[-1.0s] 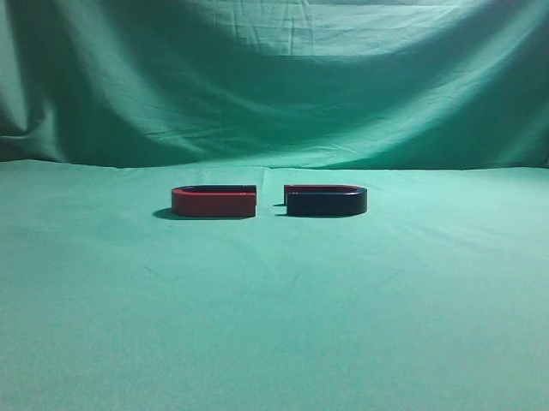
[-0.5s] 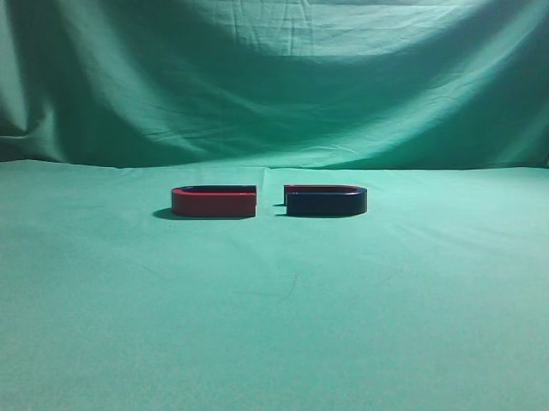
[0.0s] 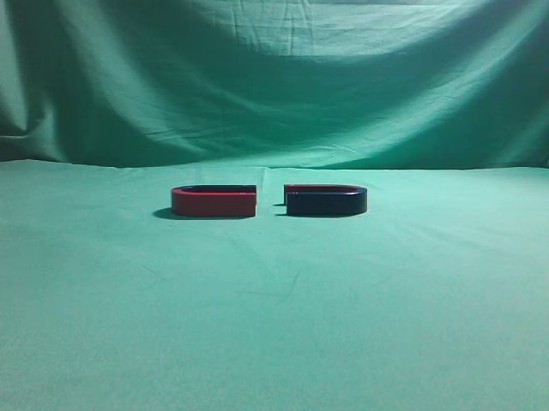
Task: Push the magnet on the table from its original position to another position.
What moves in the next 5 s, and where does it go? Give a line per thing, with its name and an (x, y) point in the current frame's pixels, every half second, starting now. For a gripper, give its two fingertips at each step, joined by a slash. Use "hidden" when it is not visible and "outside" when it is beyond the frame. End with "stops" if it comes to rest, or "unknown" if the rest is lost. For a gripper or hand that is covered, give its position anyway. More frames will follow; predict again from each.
horseshoe magnet with dark blue front: (325, 200) (325, 200) (325, 200) (325, 200) (325, 200) (325, 200) (323, 200) (313, 199) (290, 200) stops
robot's right gripper: outside outside outside outside (483, 119)/(483, 119) (404, 169)/(404, 169) (376, 207)/(376, 207) (359, 205)/(359, 205) (339, 204)/(339, 204) (337, 68)/(337, 68) outside

